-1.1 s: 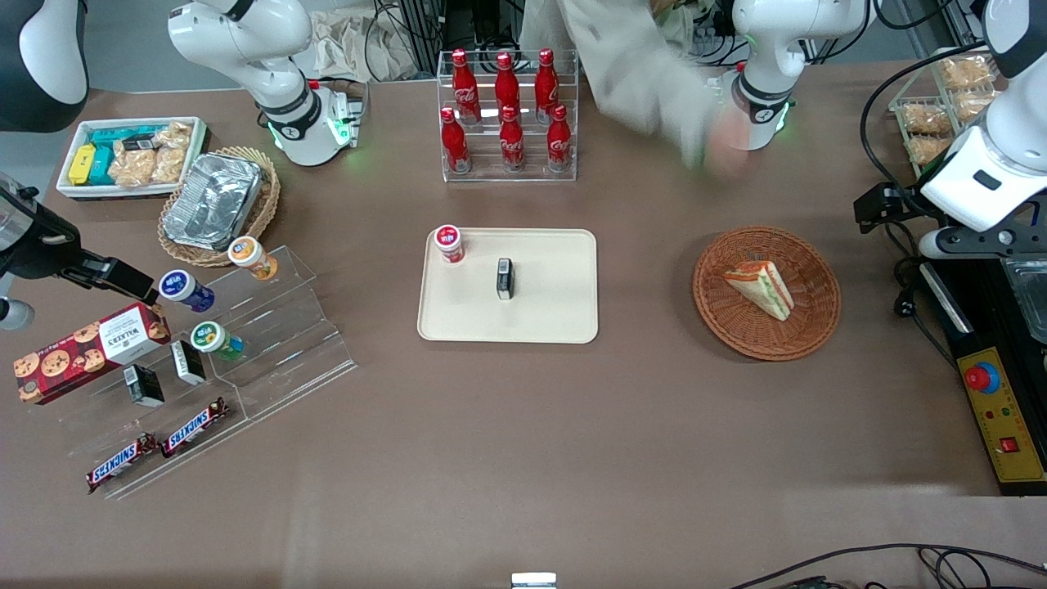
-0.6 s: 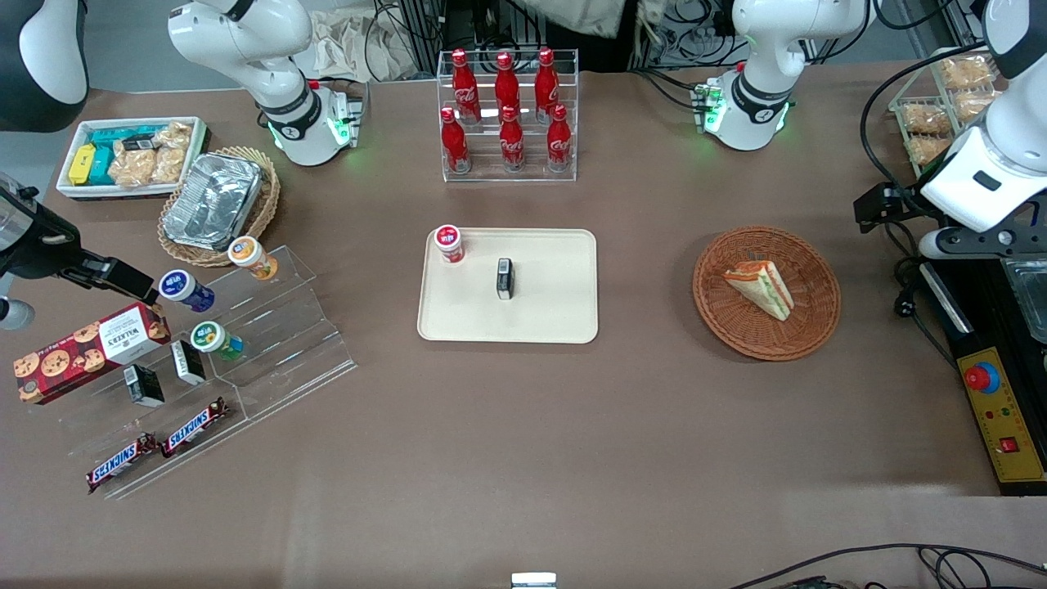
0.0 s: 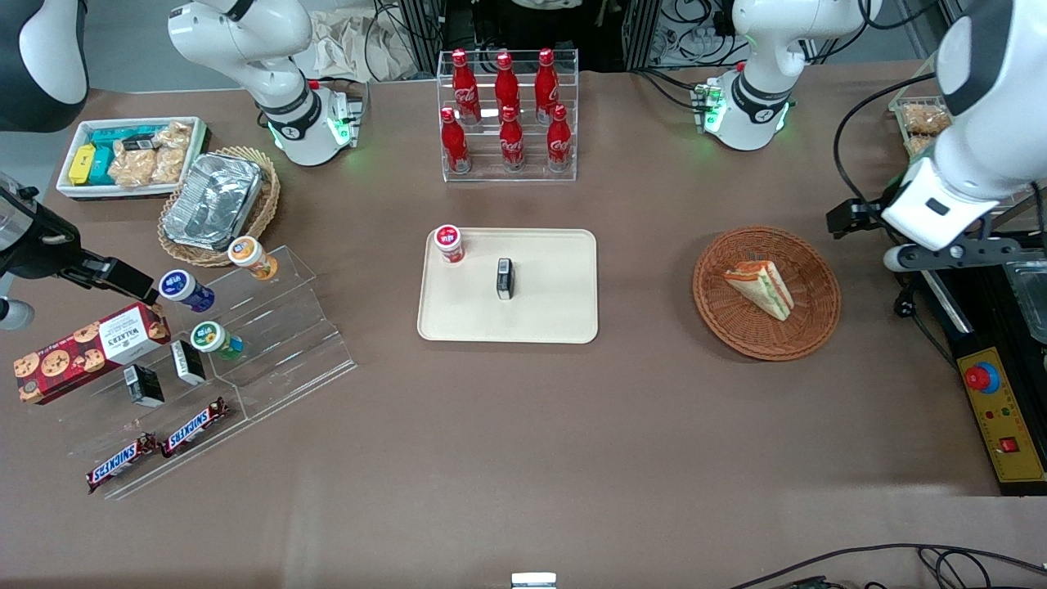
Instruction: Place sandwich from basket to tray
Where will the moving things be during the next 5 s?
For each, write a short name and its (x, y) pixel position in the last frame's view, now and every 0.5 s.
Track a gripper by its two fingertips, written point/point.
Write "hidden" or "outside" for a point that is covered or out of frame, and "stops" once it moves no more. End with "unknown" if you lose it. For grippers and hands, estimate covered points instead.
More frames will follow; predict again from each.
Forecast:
wrapped triangular sandwich: (761, 288) (761, 288) (761, 288) (761, 288) (761, 288) (761, 288) (761, 288) (761, 288) (769, 282) (780, 275) (788, 260)
gripper: (835, 234)/(898, 228) (810, 227)/(864, 215) (797, 254)/(838, 229) (778, 266)/(809, 237) (775, 280)/(799, 248) (757, 290)/(779, 258) (748, 288)/(773, 257) (748, 289)/(771, 261) (751, 291)/(771, 266) (765, 281)/(771, 274) (789, 251)/(796, 245)

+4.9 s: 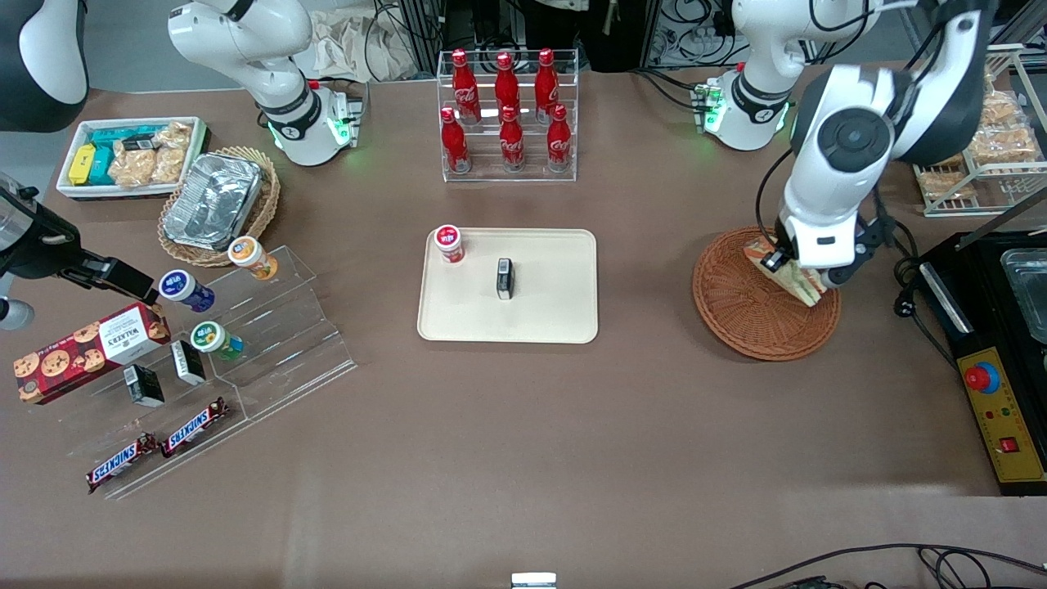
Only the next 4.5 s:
wrapped triangular sandwich: (787, 270) (790, 236) (730, 224) (625, 260) (601, 270) (578, 280) stops
gripper: (784, 260)/(789, 255) (790, 221)/(797, 217) (725, 205)/(733, 203) (620, 236)/(627, 235) (560, 242)/(567, 243) (567, 261)/(574, 261) (565, 264)/(576, 264) (555, 265)/(595, 262) (643, 269)/(693, 258) (764, 255)/(822, 243)

